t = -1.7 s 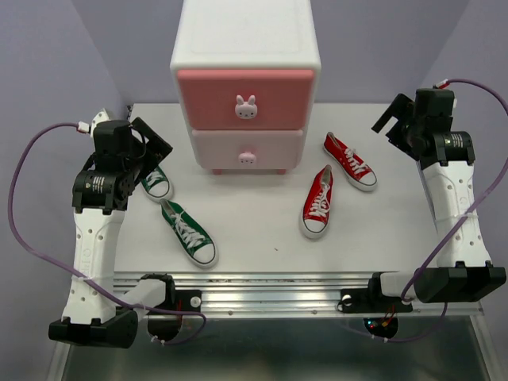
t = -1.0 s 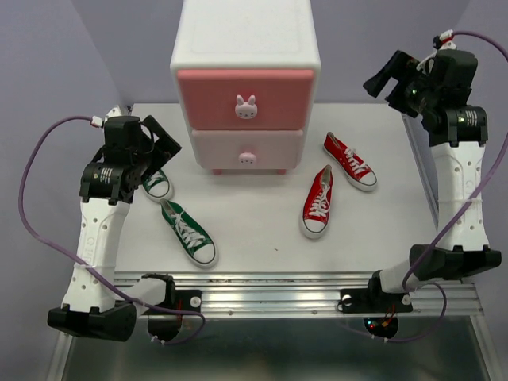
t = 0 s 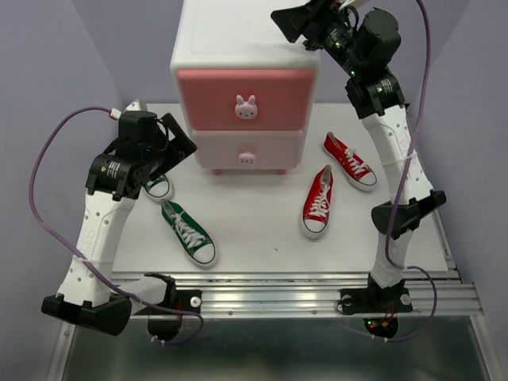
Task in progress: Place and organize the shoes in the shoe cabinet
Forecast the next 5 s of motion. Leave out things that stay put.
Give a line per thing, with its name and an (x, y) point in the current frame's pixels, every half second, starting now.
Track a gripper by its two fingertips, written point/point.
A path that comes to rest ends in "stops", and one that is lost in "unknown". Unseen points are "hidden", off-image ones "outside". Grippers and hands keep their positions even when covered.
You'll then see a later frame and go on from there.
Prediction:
dark pink drawer with bunny knob: (245, 95) (245, 95) (245, 95) (245, 95) (245, 95) (245, 97) (243, 101) (242, 106) (240, 122) (243, 134) (244, 137)
robot's left gripper: (169, 163)/(194, 146) (173, 155)/(200, 138) (193, 137)/(222, 122) (210, 125)/(241, 114) (226, 121)/(258, 113) (229, 115)/(261, 107) (232, 107)/(256, 101) (233, 113)/(254, 109) (231, 158)/(252, 156) (241, 197)/(260, 192) (238, 212)/(250, 209)
robot's right gripper: (272, 13)/(292, 18) (259, 30)/(287, 27) (260, 39)/(292, 31) (259, 43)/(291, 34) (260, 45)/(292, 36) (263, 50)/(294, 40) stops

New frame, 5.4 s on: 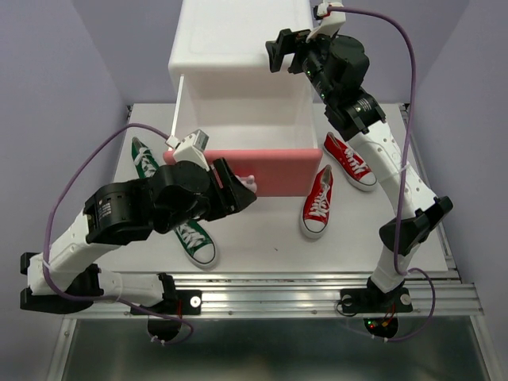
robot's left gripper: (235, 201)/(253, 195) (220, 160)/(245, 147) (181, 86)/(211, 65) (143, 72)/(167, 45) (139, 90)/(160, 61) (137, 106)/(158, 78) (144, 142)/(165, 117) (144, 159)/(165, 135) (146, 169)/(167, 145) (147, 173)/(168, 150) (147, 175)/(167, 151)
robot's right gripper: (264, 48)/(296, 40) (263, 48)/(295, 40) (263, 47)/(295, 40) (263, 44)/(294, 37) (269, 29)/(302, 28) (339, 50)/(369, 62) (329, 136)/(355, 148) (316, 176)/(341, 186) (311, 187)/(334, 197) (312, 194)/(330, 202) (315, 187)/(331, 193)

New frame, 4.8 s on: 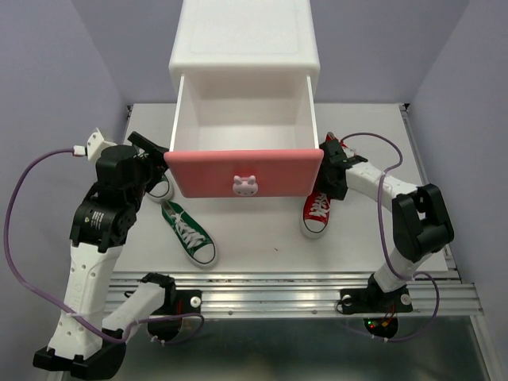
red sneaker: (317, 203) (319, 199) (324, 178) (346, 101) (358, 33) (326, 5) (258, 24) (217, 69) (209, 108) (213, 117) (217, 123)
robot's left gripper: (147, 174)/(167, 150) (147, 176)/(167, 153) (146, 177)/(167, 154) (143, 178)/(164, 153) (141, 178)/(161, 153) (139, 181)/(158, 155) (138, 183)/(157, 156) (139, 189)/(157, 162) (138, 191)/(156, 164) (139, 194)/(157, 168) (139, 196)/(157, 169)
robot's right gripper: (314, 190)/(333, 197) (319, 190)/(327, 192) (330, 168)/(331, 168) (367, 68)/(368, 68) (377, 6)/(377, 6) outside outside (220, 52)/(220, 52) (208, 95)/(208, 95) (214, 110)/(214, 110) (223, 114)/(223, 114)

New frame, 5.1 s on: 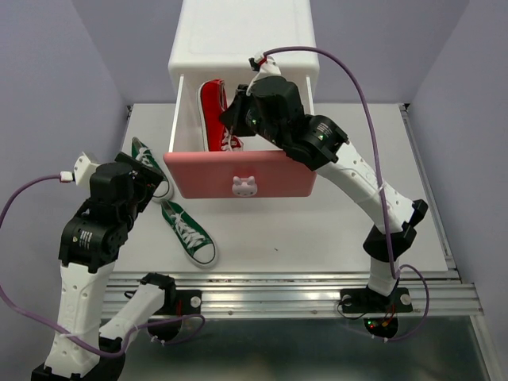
red sneaker: (218, 125) (221, 124) (221, 125) (222, 125) (223, 127) (225, 134) stops
robot's left gripper: (139, 196)/(157, 169) (140, 198)/(158, 171) (139, 199)/(157, 172) (139, 200)/(156, 173) (137, 203)/(154, 176) (135, 204)/(153, 176) (136, 204)/(152, 176) (137, 201)/(154, 173) (141, 199)/(159, 172) (142, 204)/(159, 176) (149, 204)/(165, 176)
robot's right gripper: (222, 115)/(222, 115) (225, 112)/(226, 112) (226, 116)/(226, 116) (225, 115)/(228, 116) (223, 115)/(230, 117) (221, 112)/(230, 116) (202, 90)/(232, 97) (234, 26)/(272, 28) outside/(412, 16) (368, 82)/(397, 90) (358, 124)/(386, 123)

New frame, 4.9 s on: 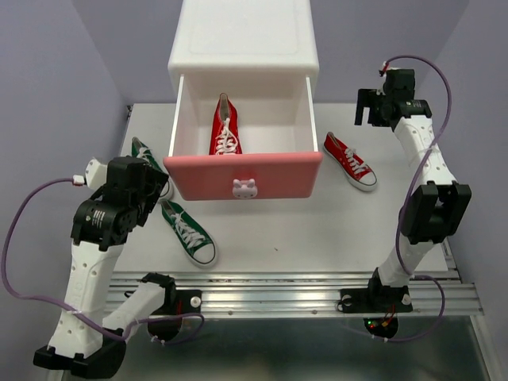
red sneaker: (351, 163) (351, 163) (351, 163) (352, 163) (357, 114) (369, 28) (295, 13) (244, 50) (237, 100) (246, 121) (253, 124)
robot's left gripper: (148, 205)/(163, 176) (150, 205)/(166, 178) (150, 212)/(167, 185) (150, 216)/(166, 188) (149, 214)/(166, 187) (149, 211)/(167, 185) (150, 212)/(168, 185) (151, 212)/(169, 186) (151, 215)/(169, 188) stops
robot's right gripper: (359, 121)/(387, 122) (347, 140)/(371, 134) (337, 160)/(357, 153) (345, 157)/(346, 157) (355, 115)/(357, 116) outside outside (245, 36)/(246, 37) (231, 102)/(233, 102) (244, 118)/(247, 118) (248, 123)/(251, 123)

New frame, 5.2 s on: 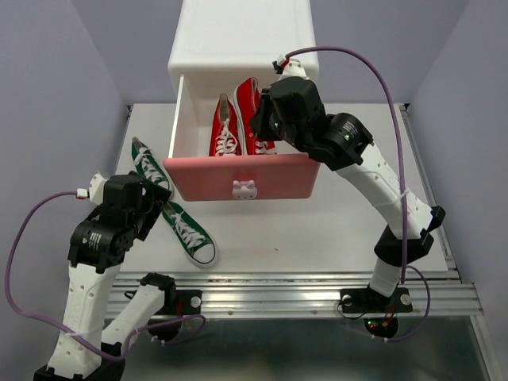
red sneaker: (256, 125) (258, 126) (259, 127) (260, 129) (260, 131) (259, 134) (259, 135) (261, 135) (264, 136) stops
robot's right gripper: (251, 120)/(254, 120) (254, 120)/(258, 120) (253, 122)/(257, 123) (255, 125)/(259, 125) (253, 126)/(258, 127) (251, 126)/(258, 127) (249, 123)/(261, 123) (256, 116)/(259, 115) (256, 117)/(259, 117) (250, 121)/(268, 118) (240, 77)/(278, 77)

